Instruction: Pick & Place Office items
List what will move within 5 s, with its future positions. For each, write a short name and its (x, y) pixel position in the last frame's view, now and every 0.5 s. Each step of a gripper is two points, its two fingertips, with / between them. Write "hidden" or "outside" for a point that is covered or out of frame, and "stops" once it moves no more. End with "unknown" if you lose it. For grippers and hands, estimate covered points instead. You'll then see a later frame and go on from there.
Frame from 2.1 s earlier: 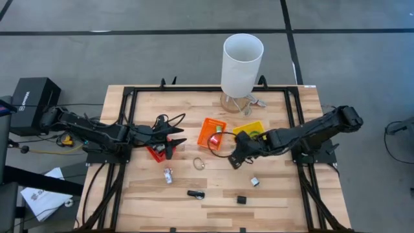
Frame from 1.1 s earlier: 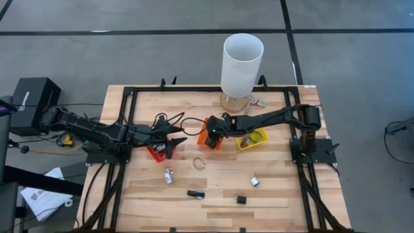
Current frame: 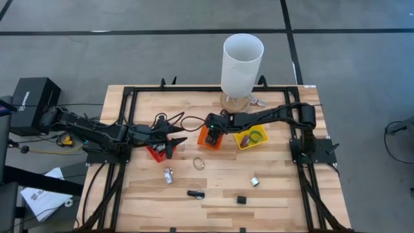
robot's left gripper: (185, 130)/(187, 137) (185, 130)/(187, 137) (185, 130)/(187, 137) (185, 130)/(187, 138) (185, 142)/(185, 150) (185, 131)/(186, 139) (183, 122)/(186, 129) stops
robot's right gripper: (209, 132)/(213, 125) (207, 129)/(211, 122) (206, 140)/(208, 132) (204, 162)/(204, 153) (207, 178)/(206, 169) (200, 174)/(199, 164) (198, 174)/(197, 166) (199, 174)/(198, 166) (201, 174)/(200, 167) (200, 171)/(200, 170) (202, 167)/(202, 166)

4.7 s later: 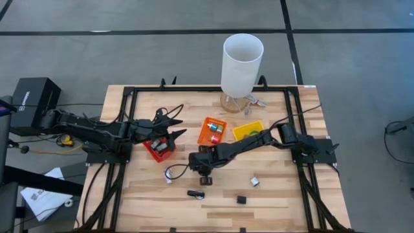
robot's right gripper: (200, 170)/(200, 170) (204, 166)/(204, 166) (217, 155)/(217, 155) (231, 149)/(231, 149) (252, 139)/(252, 139) (249, 137)/(249, 137) (251, 135)/(251, 134) (250, 139)/(251, 134) (249, 137)/(251, 129) (242, 147)/(245, 139) (230, 168)/(230, 158)

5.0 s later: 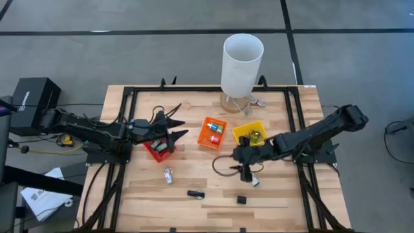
robot's right gripper: (229, 167)/(229, 157) (230, 173)/(230, 164) (235, 186)/(236, 177) (240, 200)/(240, 190) (240, 206)/(241, 196) (241, 206)/(242, 196) (241, 205)/(243, 195) (242, 204)/(244, 194) (241, 205)/(243, 195) stops

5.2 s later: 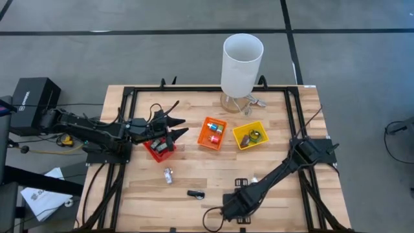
robot's left gripper: (186, 121)/(188, 128) (186, 121)/(188, 128) (186, 124)/(188, 131) (185, 132)/(187, 139) (185, 133)/(187, 140) (185, 133)/(187, 140) (185, 133)/(187, 140) (186, 138)/(187, 146) (187, 137)/(188, 144) (186, 141)/(187, 148) (187, 140)/(187, 148)
robot's right gripper: (239, 203)/(238, 196) (226, 180)/(225, 174) (210, 139)/(209, 134) (204, 133)/(203, 126) (212, 136)/(211, 130) (228, 143)/(227, 136) (223, 156)/(222, 150) (209, 167)/(208, 160) (200, 187)/(199, 181) (198, 197)/(197, 191) (197, 201)/(196, 196)

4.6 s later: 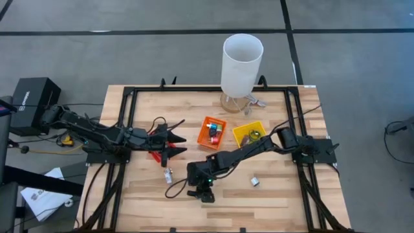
black flash drive with key ring: (196, 194) (196, 197) (198, 195) hidden hidden hidden hidden hidden hidden hidden (252, 133)
robot's right gripper: (198, 198)/(197, 192) (198, 202)/(197, 197) (198, 200)/(197, 198) (200, 187)/(200, 187) (228, 149)/(228, 148) (246, 142)/(246, 141) (252, 138)/(253, 137) (250, 138)/(251, 135) (255, 138)/(258, 133) (258, 161)/(264, 157) (259, 178)/(264, 174)

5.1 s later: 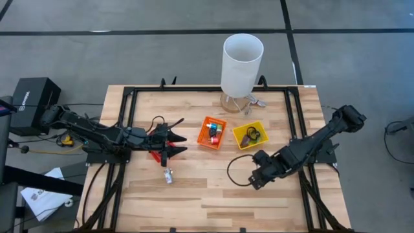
robot's left gripper: (187, 140)/(187, 147) (187, 140)/(187, 147) (187, 140)/(187, 148) (187, 140)/(187, 148) (187, 140)/(187, 148) (187, 140)/(187, 148) (187, 140)/(187, 148) (187, 140)/(187, 148) (187, 140)/(187, 148) (187, 146)/(186, 155) (185, 156)/(183, 165)
robot's right gripper: (258, 178)/(263, 174) (252, 175)/(257, 170) (253, 181)/(261, 175) (251, 188)/(259, 181) (252, 187)/(257, 182) (244, 184)/(247, 179) (216, 151)/(219, 145) (207, 132)/(210, 126) (207, 136)/(208, 132) (214, 132)/(215, 127) (236, 154)/(235, 150)

